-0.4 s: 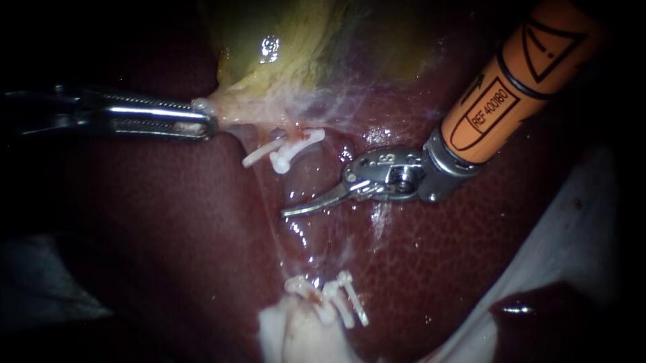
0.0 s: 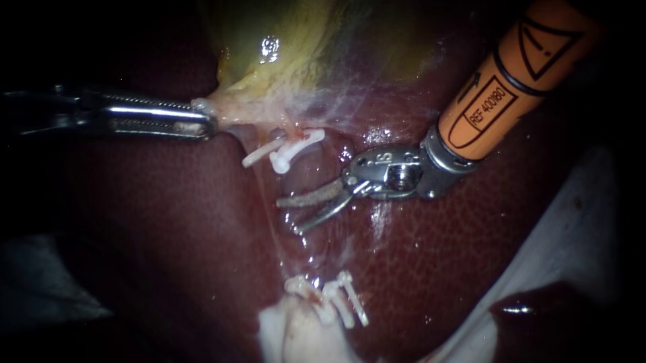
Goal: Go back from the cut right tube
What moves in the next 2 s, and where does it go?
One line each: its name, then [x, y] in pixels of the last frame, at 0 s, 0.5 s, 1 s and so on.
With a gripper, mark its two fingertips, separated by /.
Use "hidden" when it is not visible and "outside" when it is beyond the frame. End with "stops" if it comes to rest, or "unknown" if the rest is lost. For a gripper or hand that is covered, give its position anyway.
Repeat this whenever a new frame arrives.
left gripper: [213, 113]/[214, 131] [210, 112]/[211, 131] [207, 109]/[208, 128] [219, 112]/[220, 131] [229, 115]/[229, 134]
right gripper: [277, 204]/[296, 232] [300, 208]/[323, 249] [378, 186]/[383, 240] [393, 180]/[398, 236] [405, 176]/[410, 233]

